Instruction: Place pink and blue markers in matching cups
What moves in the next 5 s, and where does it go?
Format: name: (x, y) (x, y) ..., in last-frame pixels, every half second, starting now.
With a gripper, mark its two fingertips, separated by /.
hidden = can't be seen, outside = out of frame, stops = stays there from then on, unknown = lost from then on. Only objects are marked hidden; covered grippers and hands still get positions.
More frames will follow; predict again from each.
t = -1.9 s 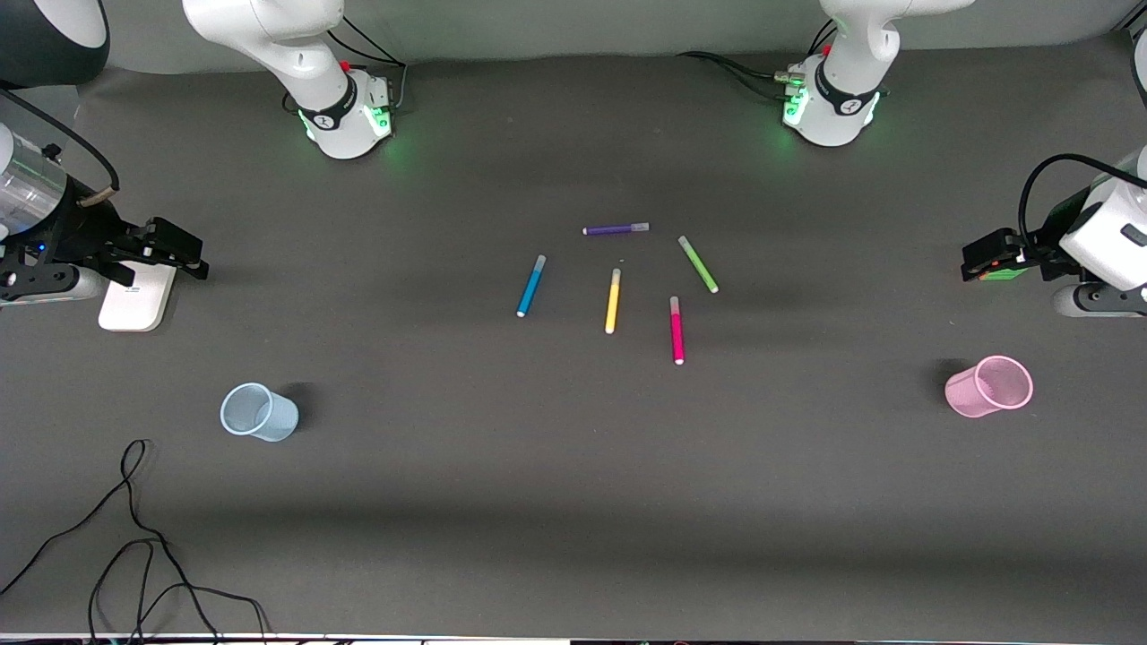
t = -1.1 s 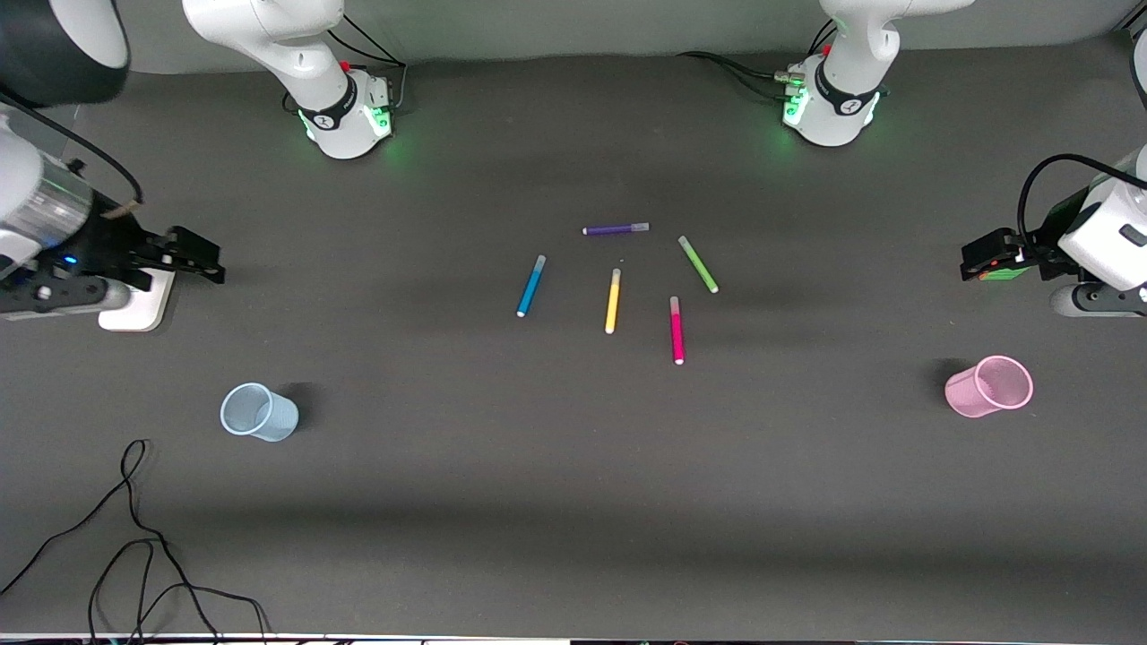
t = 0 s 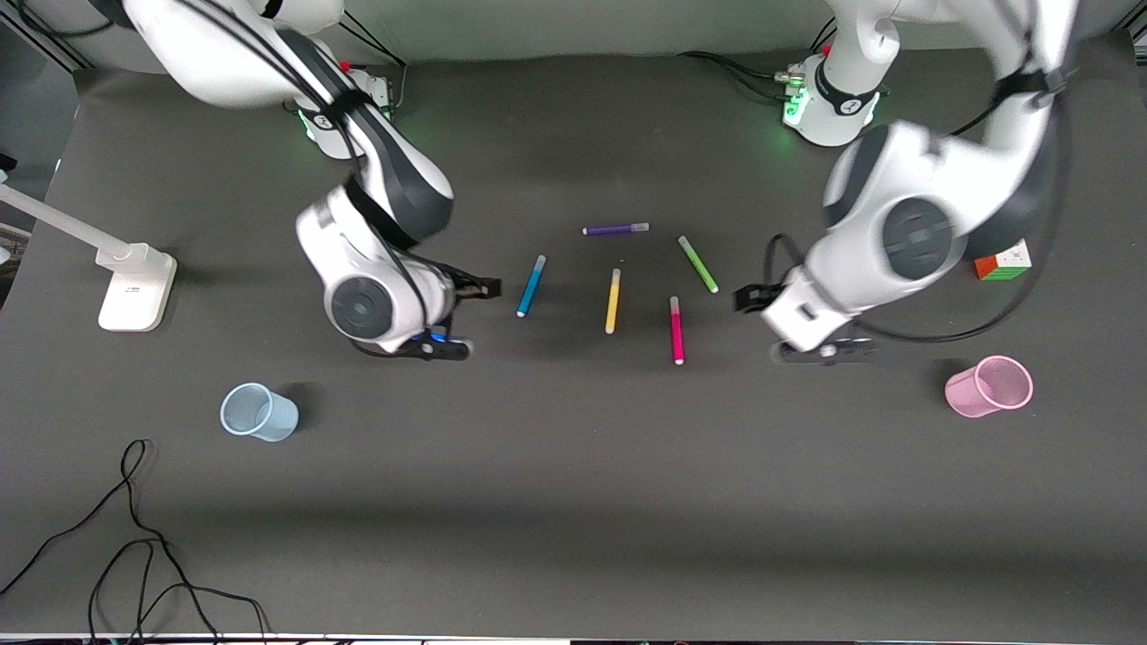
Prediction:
blue marker: (532, 285) (532, 285) (532, 285) (533, 286) (537, 288) (504, 300) (434, 325) (263, 367) (220, 405) (246, 417) (251, 419)
pink marker: (676, 330) (676, 330) hidden hidden hidden hidden hidden (1020, 360) (1035, 377) (1009, 383) (994, 386)
robot's left gripper: (750, 307)/(807, 306) (680, 331)/(730, 328) (657, 330)/(702, 327) (661, 327)/(692, 324) (671, 333)/(689, 332) (707, 338)/(716, 337) (853, 314)/(864, 316) (1015, 343)/(1027, 349) (1029, 371)/(1038, 378) (998, 382)/(1005, 391) (988, 385)/(995, 394)
robot's right gripper: (438, 280)/(488, 283) (493, 288)/(537, 298) (505, 293)/(542, 303) (516, 301)/(540, 308) (527, 303)/(534, 306) (516, 308)/(524, 310) (418, 342)/(427, 345) (238, 389)/(250, 389) (202, 425)/(214, 424) (228, 432)/(238, 431) (226, 423)/(248, 420)

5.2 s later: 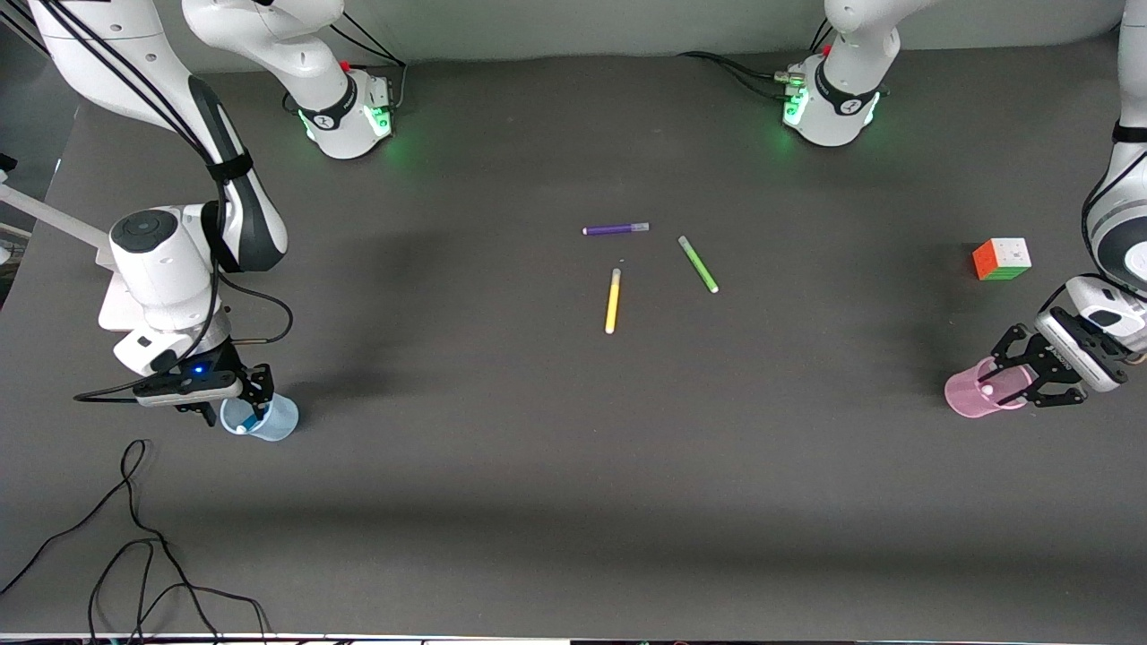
robot's left gripper: (984, 381)/(1000, 400) (1005, 375)/(1051, 421) (1022, 324)/(1072, 361) (1022, 324)/(1072, 361) (1022, 311)/(1072, 343) (1019, 311)/(1069, 343) (1018, 308)/(1068, 339) (1018, 308)/(1068, 339) (1011, 291)/(1062, 313) (965, 260)/(1038, 269) (977, 265)/(1051, 268)
robot's right gripper: (214, 423)/(258, 417) (194, 402)/(256, 394) (184, 332)/(248, 327) (128, 243)/(196, 239) (146, 218)/(211, 210) (158, 246)/(222, 239) (163, 252)/(226, 245) stops

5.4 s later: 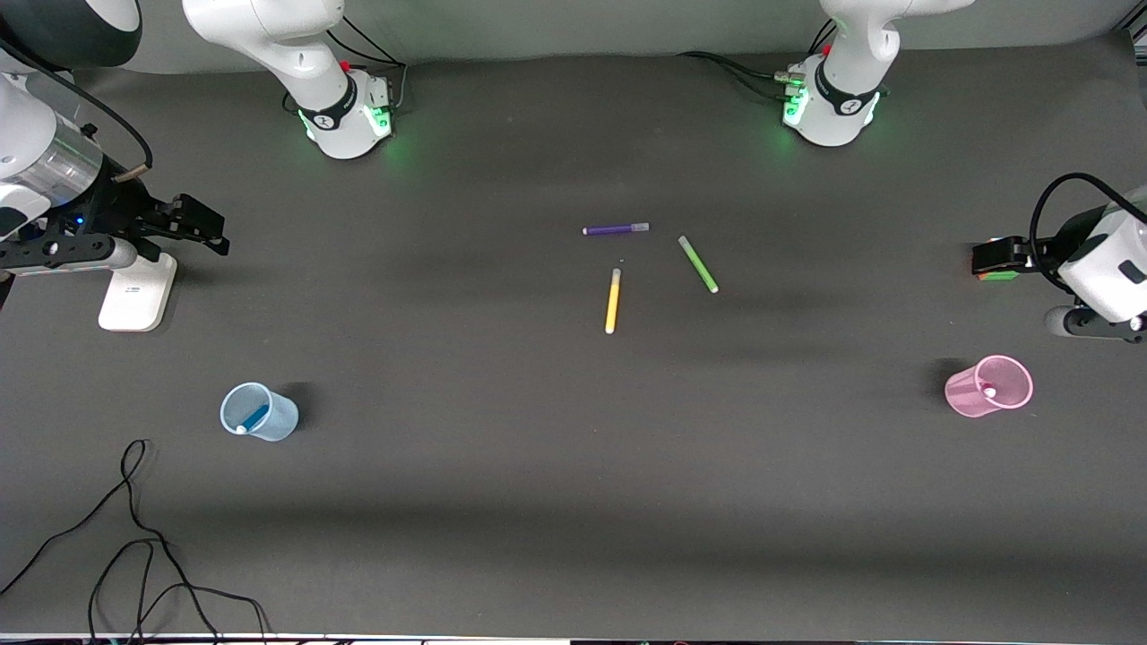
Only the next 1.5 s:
robot's right gripper: (161, 256)/(224, 250) (153, 264)/(217, 258) (149, 254)/(213, 248) (136, 238)/(201, 230)

